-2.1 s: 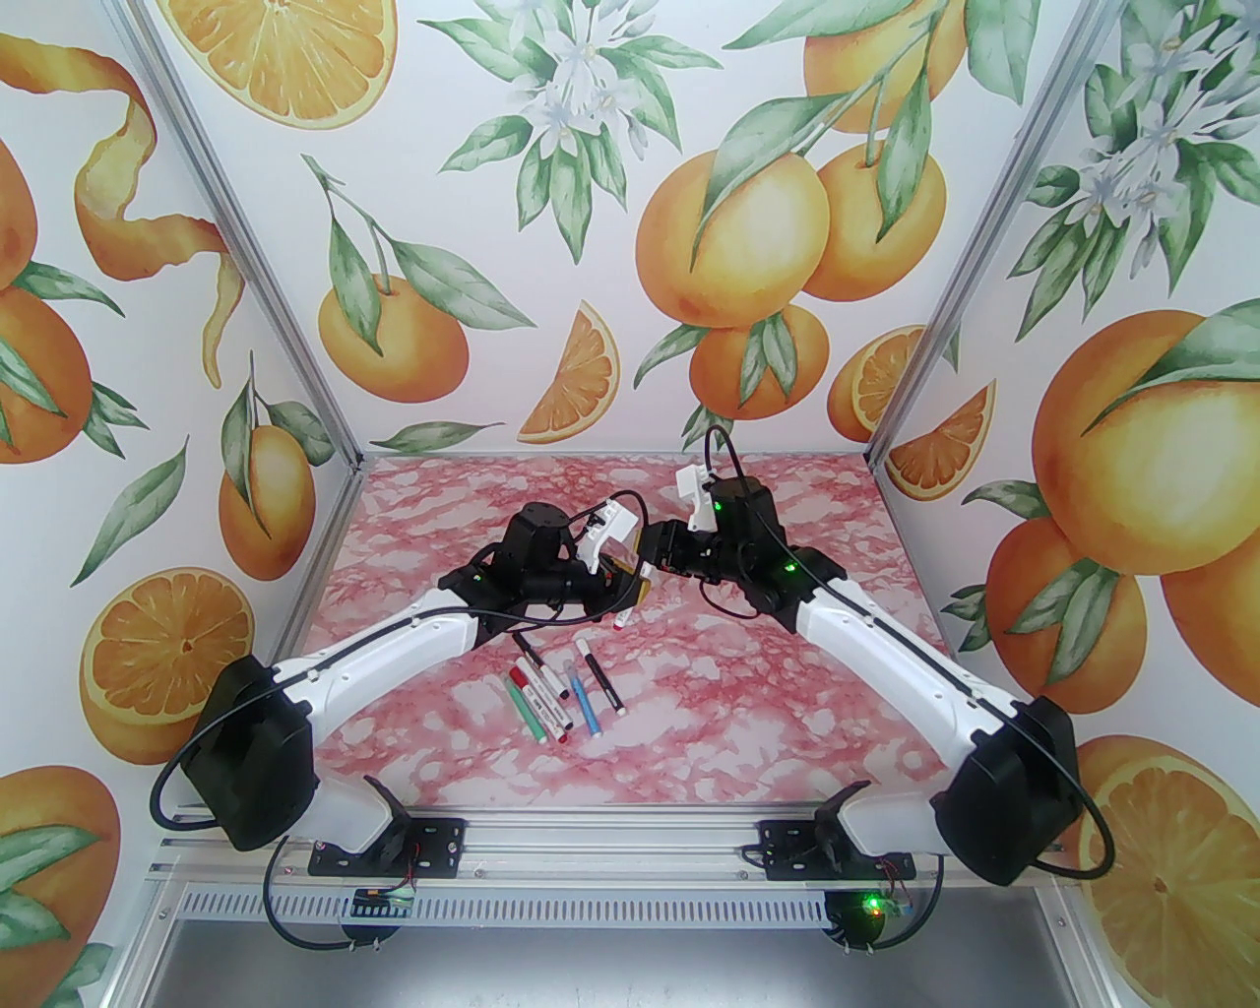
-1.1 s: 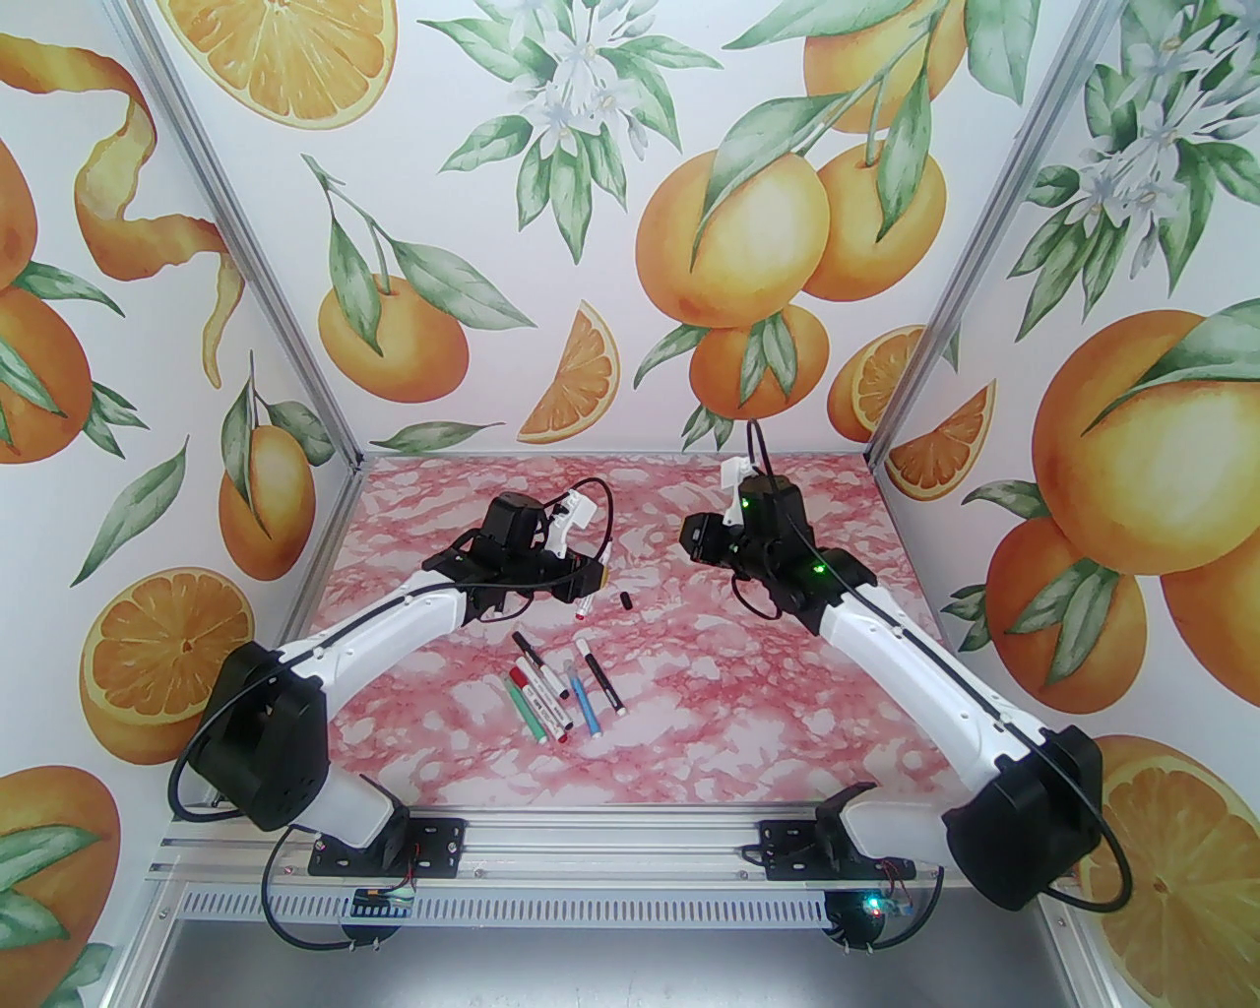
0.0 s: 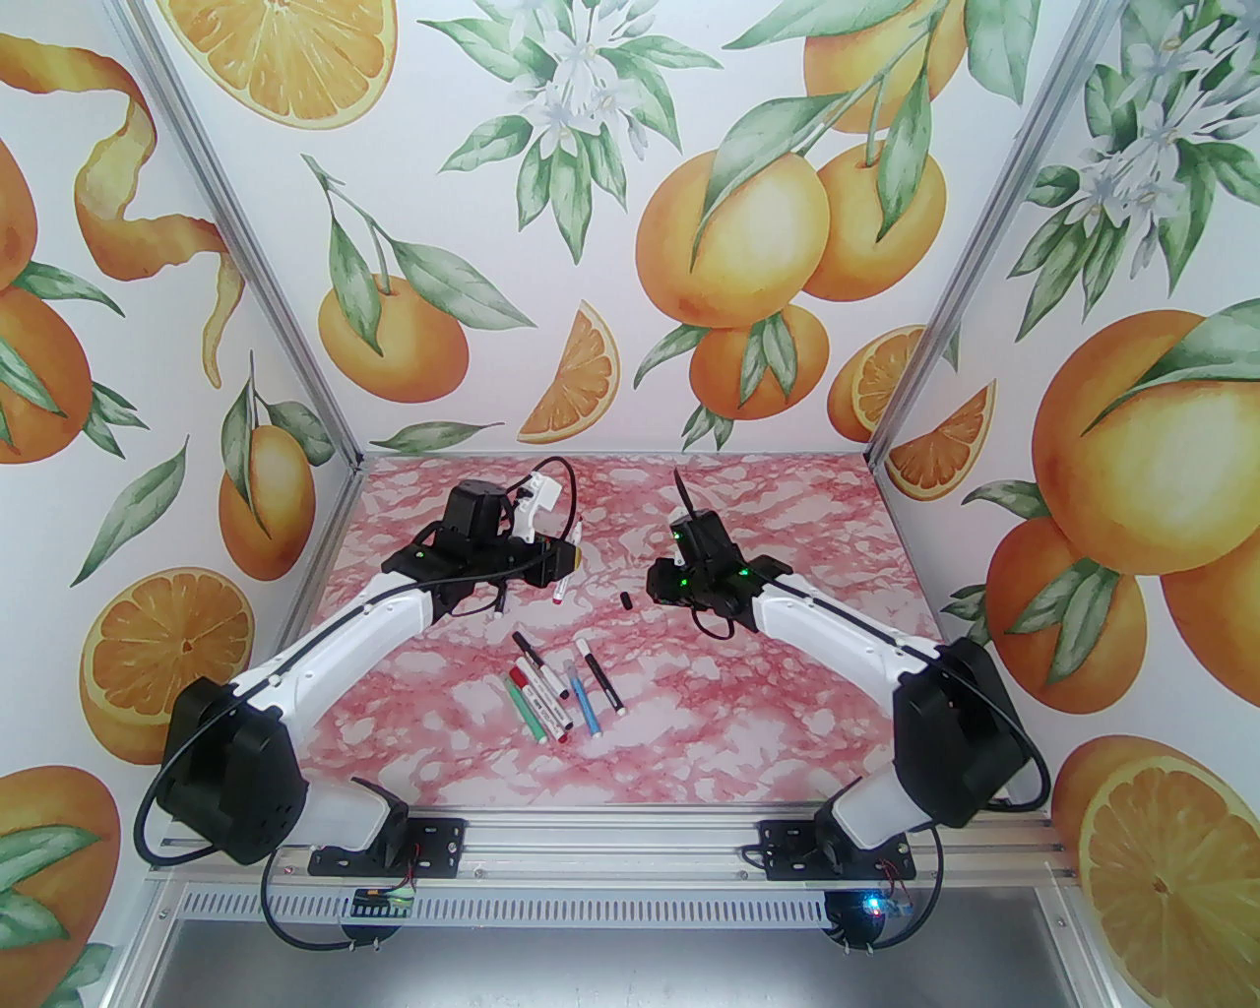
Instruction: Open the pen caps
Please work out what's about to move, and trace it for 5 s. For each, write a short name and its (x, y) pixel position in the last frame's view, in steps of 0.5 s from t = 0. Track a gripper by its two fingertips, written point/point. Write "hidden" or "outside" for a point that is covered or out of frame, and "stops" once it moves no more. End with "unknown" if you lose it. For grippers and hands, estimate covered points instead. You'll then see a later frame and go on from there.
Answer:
white marker with red end: (567, 563) (558, 588) (552, 602) (550, 602) (547, 602) (547, 602) (547, 602) (540, 604) (532, 584) (525, 577) (520, 587)
left gripper: (575, 563)/(567, 557) (565, 590)/(557, 584) (558, 606)/(550, 600) (556, 606)/(548, 600) (553, 606)/(545, 600) (553, 606)/(545, 600) (553, 608)/(545, 602) (546, 608)/(538, 602) (539, 586)/(530, 583) (531, 579)/(521, 577) (526, 589)/(516, 587)
right gripper: (650, 585)/(656, 579) (642, 587)/(649, 584) (636, 590)/(644, 588) (633, 594)/(641, 592) (630, 597)/(640, 595) (630, 598)/(642, 596) (628, 599)/(646, 597) (625, 600)/(641, 595) (620, 608)/(629, 593) (629, 624)/(633, 604) (632, 634)/(636, 612)

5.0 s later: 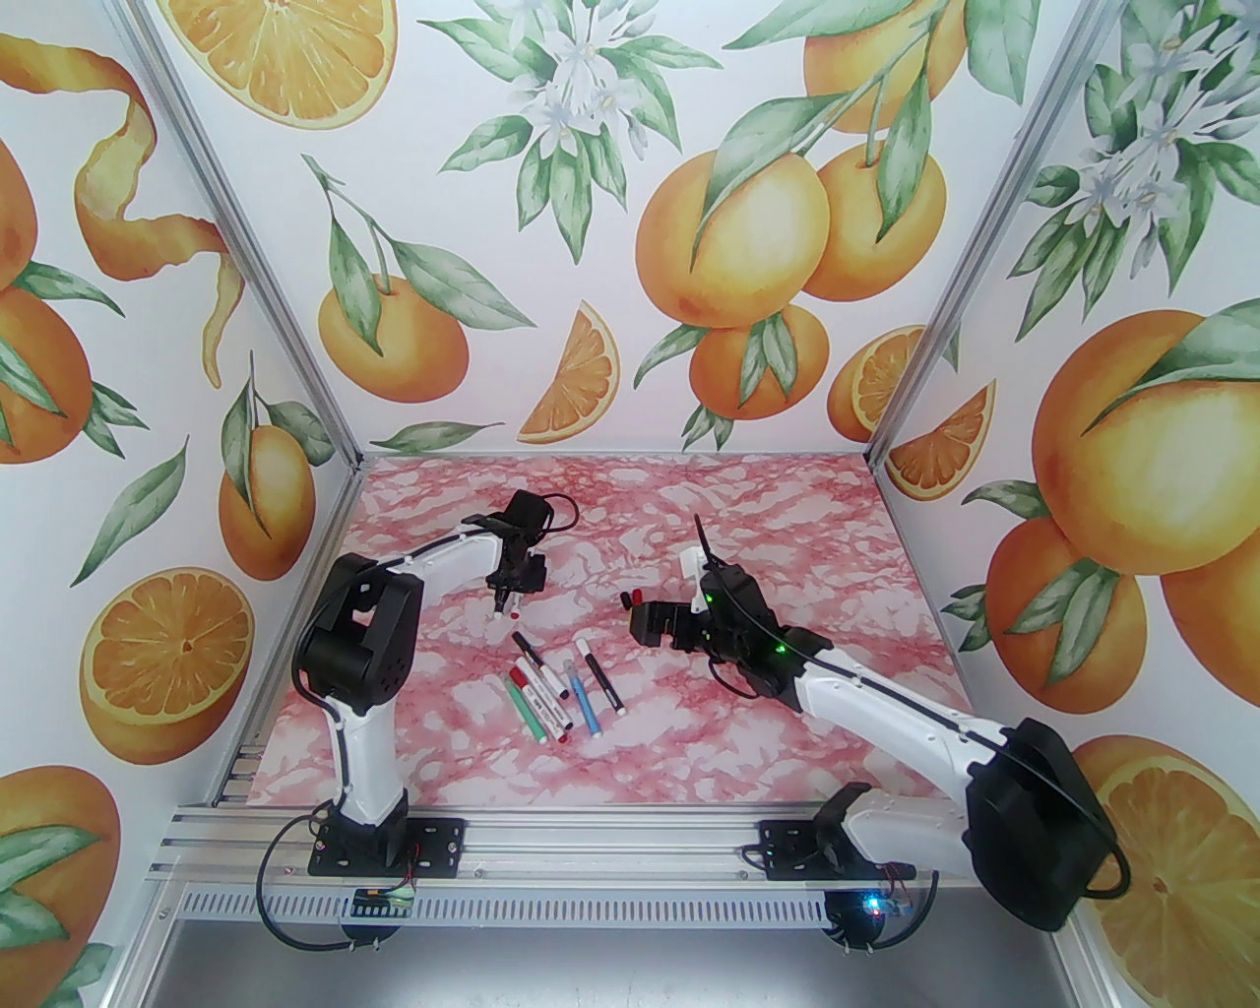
green marker: (524, 707) (524, 707) (524, 707) (524, 707) (524, 707) (520, 709) (517, 711) (512, 713) (509, 708) (518, 654) (585, 618)
green pen cap: (508, 681) (508, 681) (508, 681) (508, 681) hidden hidden hidden hidden hidden hidden (593, 587)
left gripper: (526, 589)/(516, 587) (526, 593)/(512, 591) (528, 589)/(508, 587) (524, 663)/(504, 661) (528, 697)/(506, 699) (524, 701)/(508, 703) (521, 705)/(509, 707) (517, 706)/(505, 707) (515, 700)/(503, 699) (526, 646)/(514, 644) (589, 612)/(581, 606)
right gripper: (632, 634)/(636, 612) (632, 634)/(636, 612) (634, 636)/(638, 614) (634, 638)/(638, 616) (636, 648)/(640, 626) (639, 650)/(643, 628) (642, 652)/(646, 631) (644, 656)/(648, 635) (644, 656)/(649, 634) (634, 628)/(640, 606) (626, 587)/(634, 565)

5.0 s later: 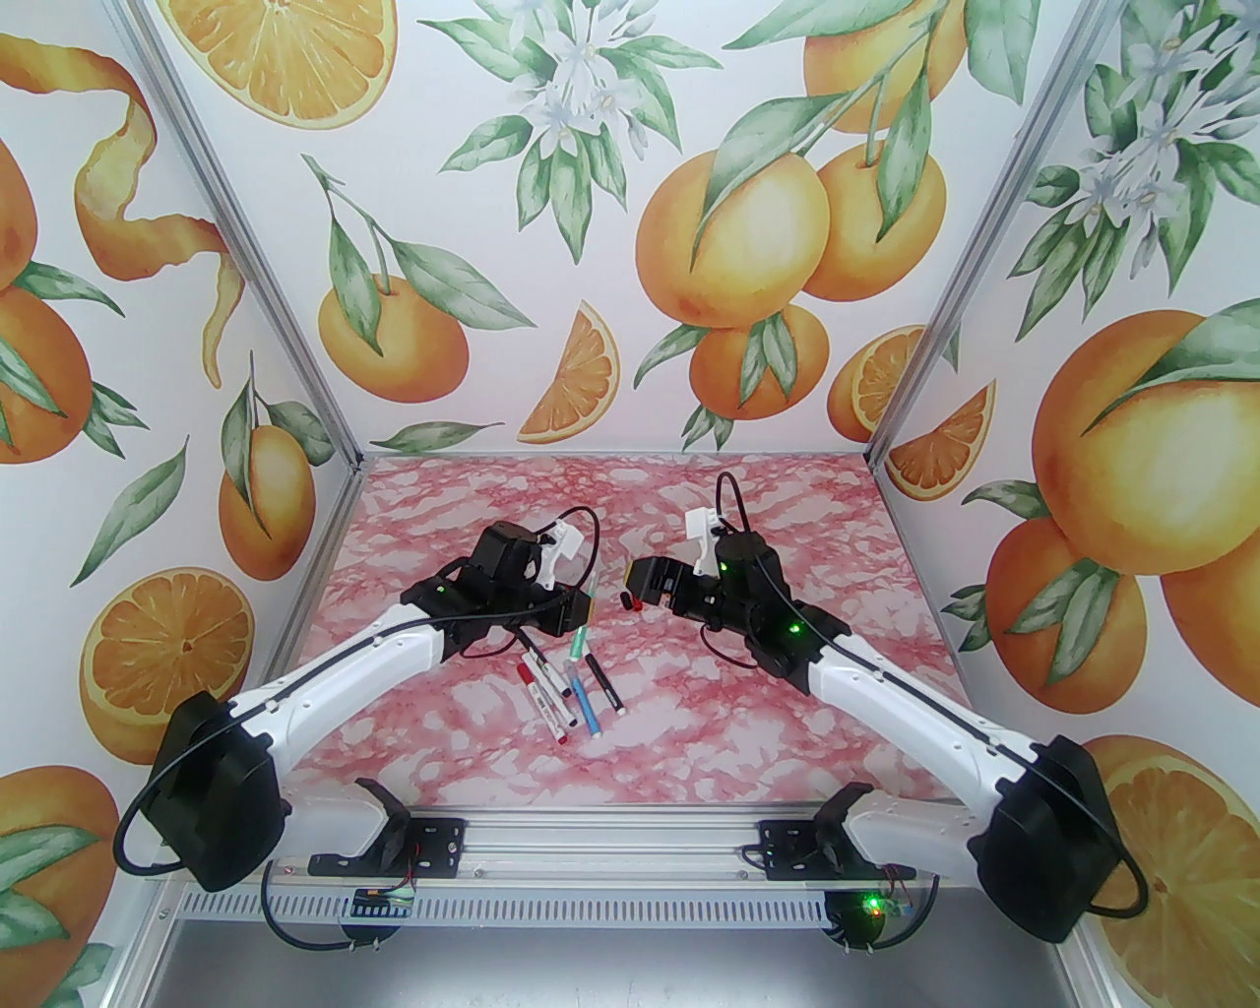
green marker: (585, 618) (618, 618) (624, 616) (622, 616) (622, 616) (630, 624) (618, 630) (575, 597) (558, 604) stops
green pen cap: (593, 587) (630, 585) (636, 583) (636, 583) (638, 583) (652, 581) hidden hidden hidden hidden hidden
left gripper: (589, 612)/(581, 606) (620, 616)/(612, 610) (626, 614)/(616, 606) (628, 622)/(618, 612) (626, 630)/(618, 622) (636, 634)/(628, 626) (624, 642)/(616, 634) (581, 610)/(571, 604) (565, 619)/(555, 613) stops
right gripper: (626, 587)/(634, 565) (620, 585)/(628, 563) (626, 585)/(632, 573) (628, 585)/(632, 575) (628, 585)/(632, 575) (642, 581)/(646, 571) (656, 553)/(659, 545) (648, 587)/(654, 581) (644, 591)/(651, 588) stops

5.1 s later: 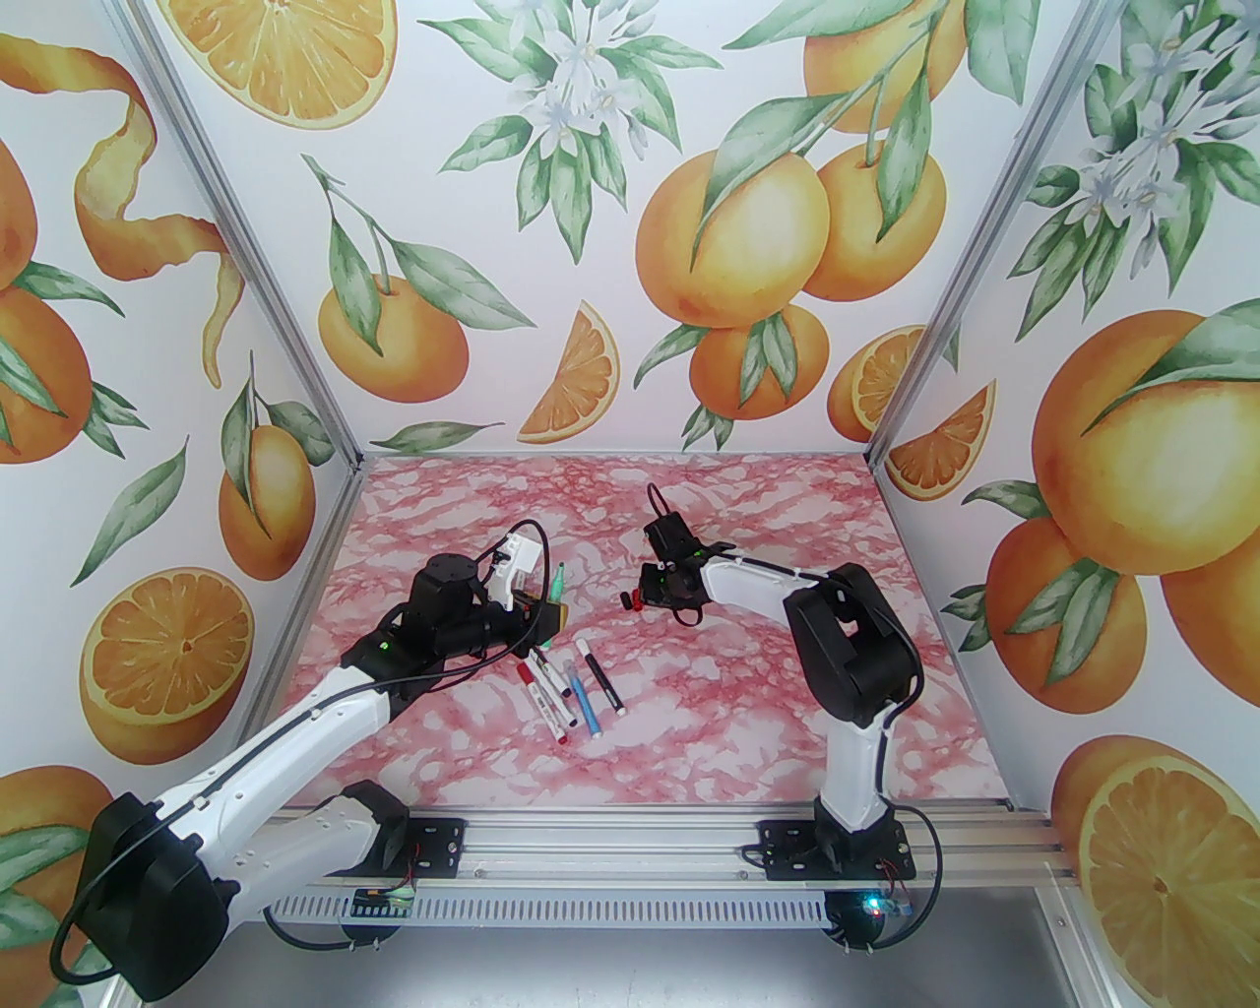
green marker: (551, 604) (553, 608) (553, 586) (549, 577) (543, 585) (537, 593) stops
left gripper: (559, 620)/(549, 614) (559, 622)/(549, 616) (559, 597)/(548, 594) (554, 586)/(543, 584) (547, 595)/(537, 593) (542, 603)/(531, 601) (545, 604)/(527, 602) (543, 619)/(523, 618) (539, 695)/(518, 697) (549, 693)/(530, 701) (539, 703)/(528, 707)
right gripper: (646, 597)/(654, 595) (642, 599)/(658, 597) (635, 611)/(643, 598) (634, 620)/(639, 600) (638, 626)/(643, 605) (642, 630)/(646, 608) (645, 626)/(649, 605) (651, 623)/(656, 601) (656, 636)/(659, 614) stops

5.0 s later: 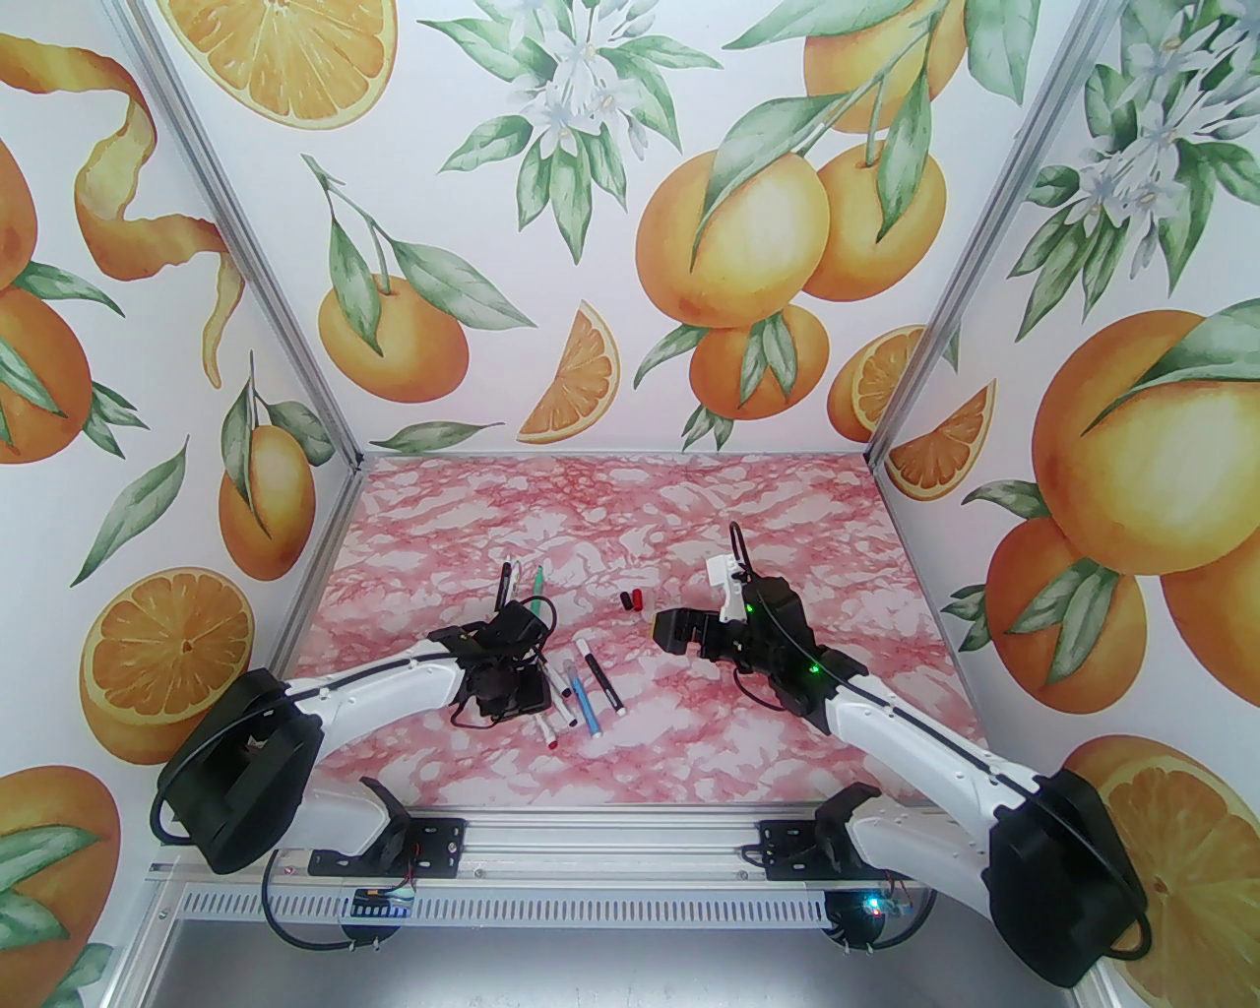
white marker with red end: (535, 709) (508, 723) (543, 686) (577, 649) (612, 612) (635, 620) stops
red pen cap: hidden hidden hidden hidden (624, 579) (648, 589) (656, 595) (656, 595) (656, 595) hidden hidden
left gripper: (539, 703)/(528, 707) (514, 715)/(502, 715) (548, 683)/(537, 681) (582, 652)/(573, 648) (616, 620)/(608, 614) (637, 625)/(629, 619) stops
right gripper: (654, 640)/(659, 618) (654, 640)/(659, 618) (648, 622)/(655, 599) (643, 603)/(650, 580) (638, 585)/(646, 561) (635, 588)/(645, 564) (636, 594)/(646, 571) (635, 597)/(645, 574) (635, 599)/(645, 576) stops

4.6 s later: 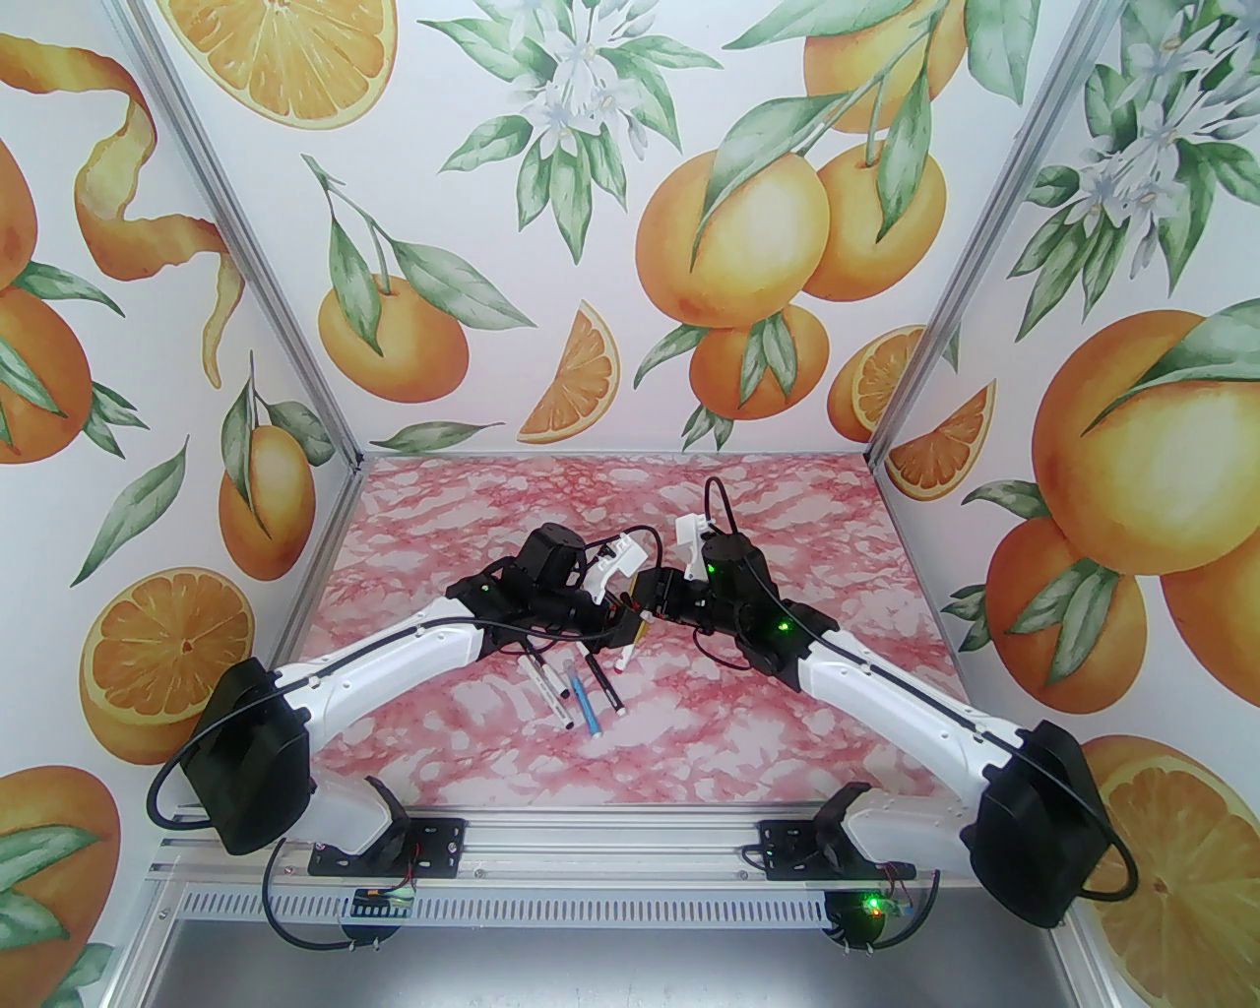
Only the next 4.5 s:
white marker with red end: (640, 626) (640, 626) (640, 626) (639, 627) (636, 630) (633, 628) (632, 619) (630, 610) (619, 593) (610, 580)
left gripper: (642, 630)/(634, 624) (642, 630)/(634, 624) (642, 630)/(634, 624) (642, 633)/(634, 627) (642, 636)/(634, 629) (641, 634)/(633, 627) (641, 627)/(632, 619) (640, 619)/(630, 612) (629, 603)/(619, 595) (619, 589)/(609, 581)
right gripper: (634, 599)/(642, 581) (636, 595)/(642, 585) (636, 595)/(642, 585) (638, 595)/(644, 585) (637, 593)/(643, 583) (636, 586)/(642, 577) (637, 577)/(643, 568) (638, 568)/(644, 558) (651, 534)/(656, 524) (653, 543)/(658, 535)

